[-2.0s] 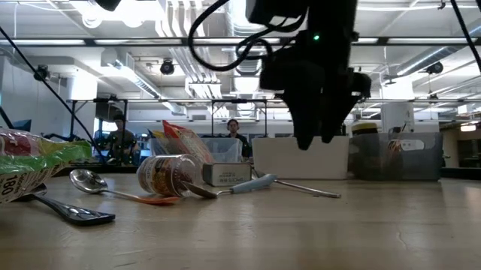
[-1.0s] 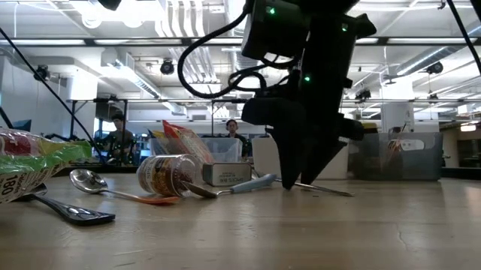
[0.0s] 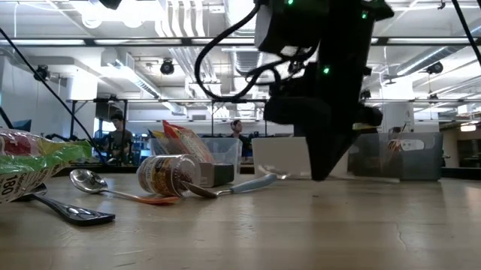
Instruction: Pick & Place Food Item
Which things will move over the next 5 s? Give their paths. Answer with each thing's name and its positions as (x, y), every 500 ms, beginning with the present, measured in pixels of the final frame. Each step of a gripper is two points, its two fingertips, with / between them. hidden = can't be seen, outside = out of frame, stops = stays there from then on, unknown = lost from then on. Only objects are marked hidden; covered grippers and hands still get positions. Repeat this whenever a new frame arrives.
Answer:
silver metal spoon: (326, 175) (315, 135) (304, 96) hidden hidden hidden hidden hidden hidden hidden hidden
robot's right gripper: (318, 179)/(319, 179) (316, 138)/(316, 138) (304, 100)/(305, 100) (302, 114)/(302, 114) (304, 140)/(304, 139) (302, 152)/(303, 152) (300, 157)/(301, 157) (297, 164)/(298, 164) (297, 167)/(297, 167) (295, 168)/(300, 167) (291, 159)/(302, 159)

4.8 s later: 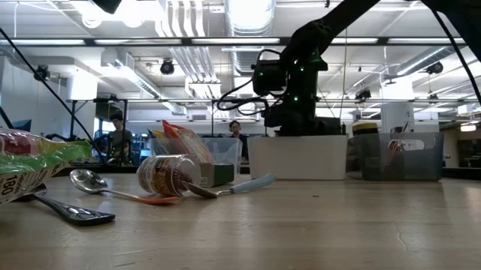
robot's left gripper: outside outside outside (130, 19)/outside (22, 88)/(25, 31) outside outside outside outside outside outside
robot's right gripper: (292, 165)/(303, 165) (287, 141)/(300, 143) (283, 104)/(296, 106) (288, 70)/(301, 79) (292, 73)/(305, 82) (294, 70)/(308, 82) (297, 69)/(311, 82) stops

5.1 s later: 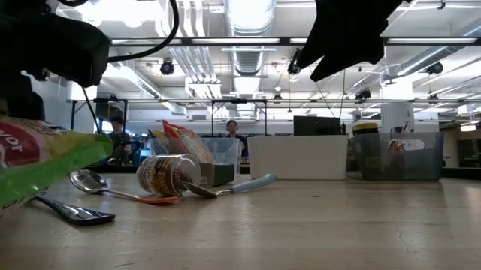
green and yellow ramen packet: (37, 157) (43, 160) (47, 166) (47, 166) (45, 164) (43, 160) (56, 140) (81, 75) (144, 43) (186, 67) (208, 89)
robot's left gripper: outside outside outside outside outside outside outside outside outside (180, 33)/(180, 33) (203, 49)/(203, 49)
robot's right gripper: (299, 69)/(312, 81) (299, 69)/(312, 81) (300, 69)/(312, 82) (302, 68)/(314, 81) (302, 68)/(314, 81) (302, 68)/(314, 81) (304, 67)/(316, 80) (305, 66)/(316, 79) (305, 67)/(317, 80) (305, 68)/(317, 81) (306, 77)/(318, 89)

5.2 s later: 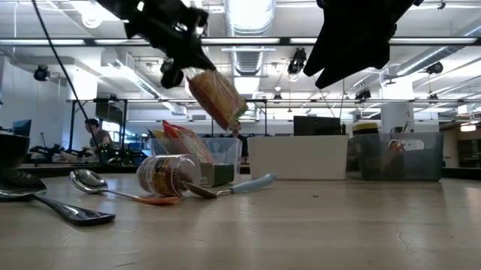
green and yellow ramen packet: (217, 98) (212, 123) (208, 140) (211, 146) stops
robot's left gripper: (213, 69)/(213, 69) (210, 102)/(210, 102) (206, 109)/(206, 109) (211, 122)/(211, 122) (210, 118)/(213, 115) (213, 102)/(221, 88) (192, 78)/(197, 61) (137, 80)/(140, 66) (104, 75)/(106, 65) (69, 78)/(74, 68) outside
robot's right gripper: (306, 76)/(318, 88) (306, 78)/(318, 90) (306, 78)/(318, 90) (306, 78)/(317, 90) (306, 78)/(317, 90) (306, 78)/(317, 90) (307, 79)/(316, 89) (305, 82)/(312, 89) (299, 86)/(306, 90) (293, 73)/(298, 78) (292, 72)/(298, 78)

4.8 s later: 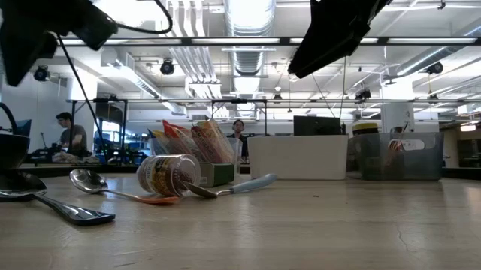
robot's left gripper: (14, 85)/(17, 71) outside outside outside outside outside outside outside (82, 14)/outside outside outside
robot's right gripper: (292, 72)/(298, 77) (292, 72)/(298, 78) (293, 73)/(298, 78) (292, 73)/(298, 79) (293, 73)/(298, 79) (293, 73)/(298, 79) (293, 73)/(298, 79) (293, 73)/(298, 79) (292, 74)/(296, 77) (279, 64)/(283, 68) outside/(245, 24)

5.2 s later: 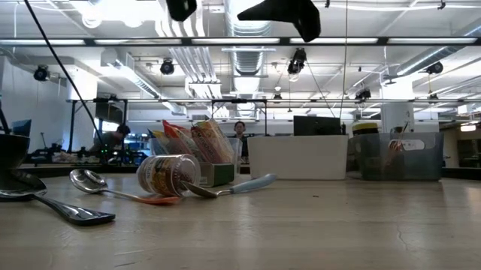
robot's right gripper: outside/(239, 19) outside outside outside outside outside outside outside outside outside outside

